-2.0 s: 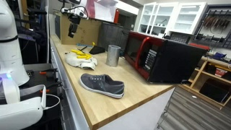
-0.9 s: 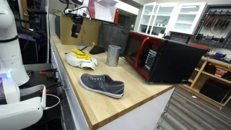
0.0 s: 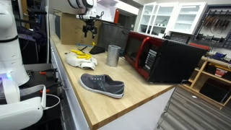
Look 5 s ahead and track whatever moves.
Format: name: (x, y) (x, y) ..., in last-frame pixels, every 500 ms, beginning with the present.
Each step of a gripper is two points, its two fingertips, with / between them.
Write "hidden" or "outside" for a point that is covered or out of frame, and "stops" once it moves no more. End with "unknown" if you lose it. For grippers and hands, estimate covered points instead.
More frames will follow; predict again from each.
gripper: (93, 39)/(86, 37) (99, 41)/(90, 39) (100, 40)/(92, 39) (99, 41)/(90, 40) (99, 41)/(91, 40) (98, 43)/(89, 42) (97, 45)/(88, 45) (96, 47)/(91, 47) (94, 48)/(93, 48) stops

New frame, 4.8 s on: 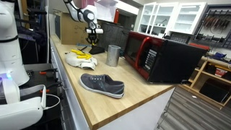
small yellow piece: (93, 44) (94, 43) (94, 42) (93, 42) (93, 42) (94, 42) (95, 43) (95, 43) (95, 43) (96, 42) (98, 42)
black wedge-shaped object: (97, 50) (97, 49) (98, 49) (97, 50) (96, 50) (97, 51) (98, 51) (98, 51) (98, 51) (100, 50) (102, 50)
gripper: (93, 48)/(92, 48) (94, 47)/(93, 47) (95, 45)/(94, 45) (93, 45)/(92, 45) (92, 46)/(92, 46) (94, 46)/(93, 46) (95, 46)/(94, 46) (94, 47)/(94, 47) (94, 46)/(93, 46) (93, 46)/(93, 46) (98, 45)/(97, 45)

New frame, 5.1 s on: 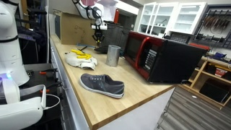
small yellow piece: (98, 42) (95, 42) (93, 42) (94, 42) (95, 43) (96, 43) (95, 43) (95, 43) (94, 43) (94, 42) (95, 41)
black wedge-shaped object: (102, 50) (99, 49) (96, 49) (96, 49) (97, 50) (97, 50) (97, 50) (97, 49) (97, 50) (98, 50) (99, 50)
gripper: (99, 45)/(98, 45) (94, 45)/(93, 45) (92, 45)/(91, 45) (94, 46)/(94, 46) (94, 46)/(93, 46) (95, 47)/(95, 47) (96, 47)/(95, 47) (95, 47)/(94, 47) stops

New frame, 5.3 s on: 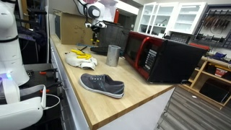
small yellow piece: (95, 40) (93, 38) (90, 36) (91, 39) (91, 40) (89, 38) (87, 36) (84, 37) (80, 38) (82, 44) (84, 51)
gripper: (94, 44)/(94, 44) (93, 41)/(93, 40) (91, 40)/(90, 39) (91, 43)/(91, 42) (90, 44)/(90, 44) (88, 41)/(87, 41) (86, 40)/(86, 40) (82, 42)/(82, 41) (80, 42)/(79, 41) (79, 44)/(78, 43) (82, 46)/(78, 42)

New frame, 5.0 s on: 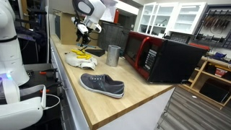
gripper: (82, 46)/(78, 42) (85, 45)/(79, 39) (89, 42)/(81, 38) (96, 44)/(88, 41) (98, 47)/(93, 44) (96, 49)/(95, 47) (95, 53)/(95, 53) (99, 54)/(99, 54) (100, 53)/(100, 53) (102, 52)/(102, 52) (102, 50)/(102, 50)

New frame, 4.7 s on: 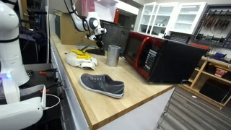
gripper: (102, 51)/(102, 51) (102, 50)/(102, 50) (103, 50)/(103, 50) (100, 45)/(100, 45) (88, 41)/(88, 41) (88, 45)/(88, 45) (86, 48)/(86, 48) (88, 48)/(88, 48) (88, 49)/(88, 49) (90, 50)/(90, 50) (90, 50)/(90, 50)

